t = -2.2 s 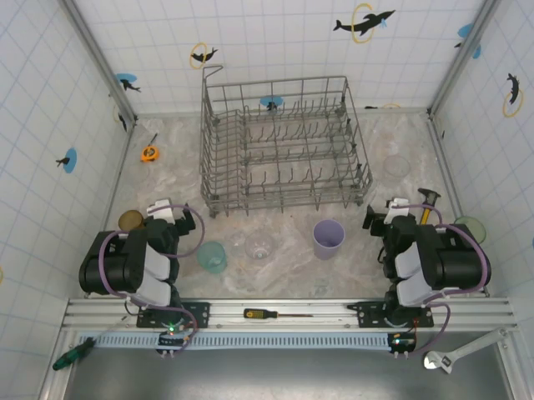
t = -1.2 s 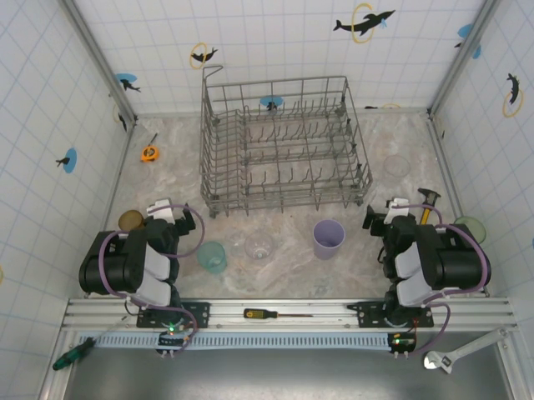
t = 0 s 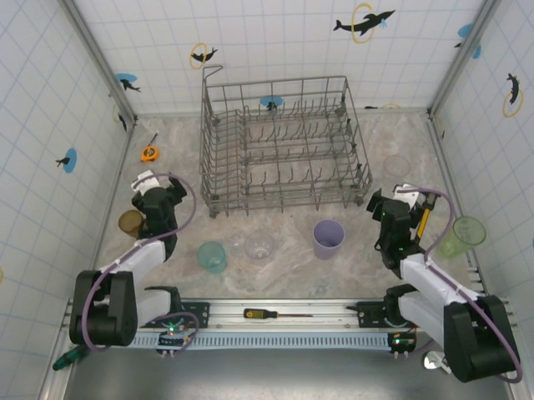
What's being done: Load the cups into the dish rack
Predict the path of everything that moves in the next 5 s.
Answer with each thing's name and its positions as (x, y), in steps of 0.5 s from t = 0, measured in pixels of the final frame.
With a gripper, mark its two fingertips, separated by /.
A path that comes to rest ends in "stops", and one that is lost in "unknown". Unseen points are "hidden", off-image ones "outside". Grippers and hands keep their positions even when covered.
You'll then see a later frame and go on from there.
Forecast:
teal translucent cup: (212, 257) (212, 257) (212, 257) (212, 257) (212, 257) (212, 257) (213, 253) (213, 248) (219, 230) (228, 208) (239, 183)
robot's left gripper: (143, 188)/(170, 175) (140, 180)/(165, 161) (161, 199)/(184, 180) (172, 227)/(197, 209) (182, 251)/(210, 237) (188, 261)/(207, 254) (199, 257)/(202, 256) (199, 255)/(200, 255) (204, 236)/(205, 236) (214, 215)/(215, 214) (227, 188)/(227, 188)
robot's right gripper: (380, 190)/(411, 200) (386, 174)/(418, 188) (377, 172)/(409, 183) (368, 165)/(399, 175) (364, 168)/(394, 178) (364, 168)/(394, 178) (364, 171)/(394, 180) (362, 174)/(392, 184) (356, 174)/(384, 183) (348, 173)/(376, 181) (340, 171)/(366, 176)

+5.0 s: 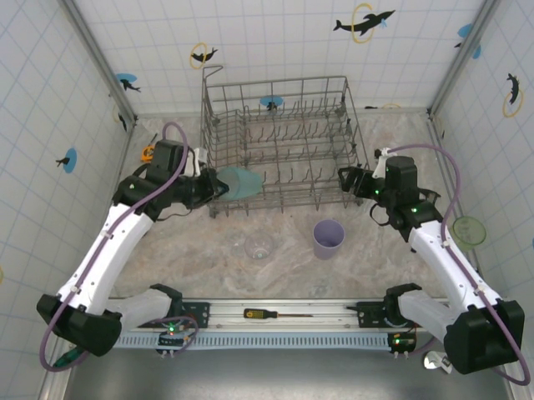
teal translucent cup: (239, 183) (254, 155) (248, 140) (249, 136) (252, 136) (252, 139) (251, 138) (249, 140) (248, 143) (256, 141) (264, 137)
robot's left gripper: (226, 189)/(227, 189) (242, 160)/(243, 159) (241, 142)/(242, 142) (240, 127)/(240, 127) (241, 138)/(242, 138) (240, 142)/(240, 142) (240, 139)/(240, 139) (240, 142)/(241, 142) (232, 143)/(243, 142) (210, 136)/(232, 134) (179, 141)/(204, 132)
robot's right gripper: (340, 171)/(366, 176) (328, 159)/(353, 161) (317, 143)/(336, 149) (296, 134)/(311, 144) (279, 129)/(290, 142) (273, 129)/(282, 146) (263, 125)/(269, 144) (254, 122)/(256, 137) (252, 123)/(254, 138) (258, 125)/(264, 139) (268, 118)/(279, 130)

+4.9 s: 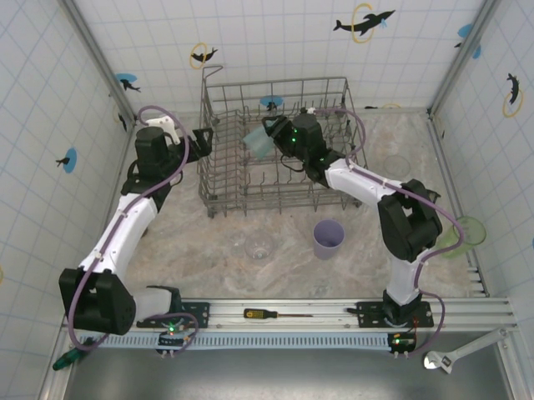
teal translucent cup: (261, 140) (272, 128) (273, 120) (272, 119) (269, 120) (270, 118) (275, 120) (275, 123) (271, 119) (266, 115) (267, 115)
robot's left gripper: (186, 138)/(211, 131) (161, 148)/(186, 135) (156, 152)/(180, 137) stops
robot's right gripper: (265, 120)/(274, 132) (275, 110)/(289, 119) (272, 92)/(289, 98) (266, 99)/(284, 100) (261, 105)/(279, 103) (261, 97)/(280, 95) (267, 105)/(284, 103) (267, 106)/(284, 105) (267, 99)/(284, 98) (253, 94)/(272, 92) (261, 93)/(280, 91)

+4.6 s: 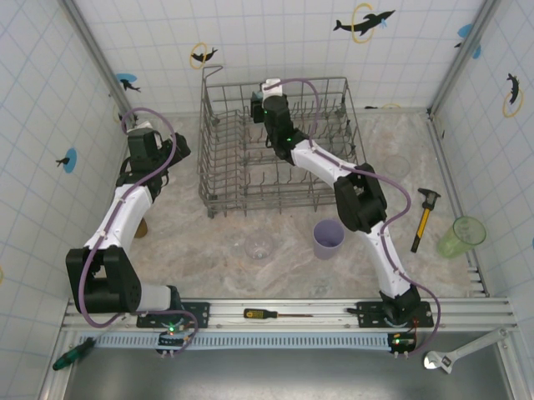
teal translucent cup: (265, 114) (267, 115) (269, 116) (270, 120) (269, 128) stops
robot's left gripper: (159, 153)/(183, 139) (159, 153)/(183, 139) (159, 153)/(183, 139) (159, 153)/(183, 139) (159, 153)/(183, 139) (159, 153)/(183, 139) (158, 153)/(182, 138) (149, 154)/(174, 138) (137, 163)/(163, 147) (129, 188)/(156, 171) (120, 203)/(148, 188)
robot's right gripper: (255, 93)/(274, 91) (263, 94)/(282, 92) (263, 97)/(281, 95) (262, 101)/(279, 100) (255, 108)/(277, 106) (252, 113)/(279, 111) (268, 85)/(297, 86) (277, 102)/(307, 102) (298, 140)/(328, 140) (306, 158)/(335, 157) (309, 169)/(336, 168)

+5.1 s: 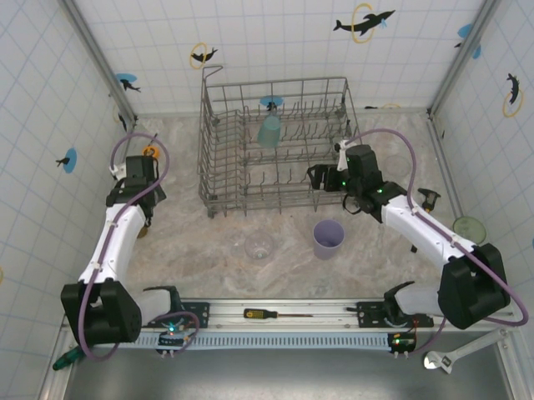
amber translucent cup: (133, 224) (133, 224) (133, 224) hidden hidden hidden hidden (156, 156) (175, 146) (207, 130) (230, 124)
robot's left gripper: (119, 205)/(147, 191) (128, 217)/(149, 208) (133, 226)/(150, 218) (141, 222)/(142, 221) (143, 216)/(144, 215) (150, 203)/(151, 203) (152, 182)/(153, 182) (158, 160)/(159, 159) (172, 136)/(172, 135) (212, 121)/(212, 121) (230, 118)/(231, 118)
robot's right gripper: (309, 170)/(337, 170) (311, 168)/(338, 168) (313, 163)/(339, 165) (312, 162)/(338, 165) (312, 163)/(338, 167) (306, 166)/(333, 170) (309, 169)/(335, 172) (309, 156)/(333, 160) (299, 137)/(321, 142) (289, 131)/(307, 139) (277, 131)/(291, 140)

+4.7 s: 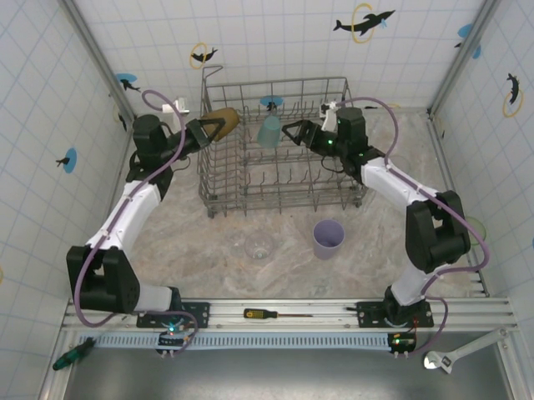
amber translucent cup: (219, 124) (238, 125) (256, 125) (265, 123) (269, 121) (271, 122) (275, 125) (287, 126) (299, 126) (299, 117) (301, 115)
robot's left gripper: (223, 122)/(223, 121) (235, 118)/(236, 118) (256, 120)/(256, 120) (266, 122)/(266, 122) (268, 118)/(268, 118) (268, 118)/(268, 118) (272, 125)/(271, 116) (265, 121)/(272, 107) (206, 115)/(222, 100) (175, 137)/(200, 125) (172, 146)/(199, 139)
robot's right gripper: (284, 128)/(300, 137) (276, 126)/(289, 136) (270, 122)/(279, 132) (272, 118)/(278, 128) (276, 112)/(278, 122) (275, 106)/(277, 114) (278, 112)/(283, 119) (290, 111)/(296, 119) (302, 115)/(312, 122) (297, 107)/(313, 111) (297, 101)/(315, 103)

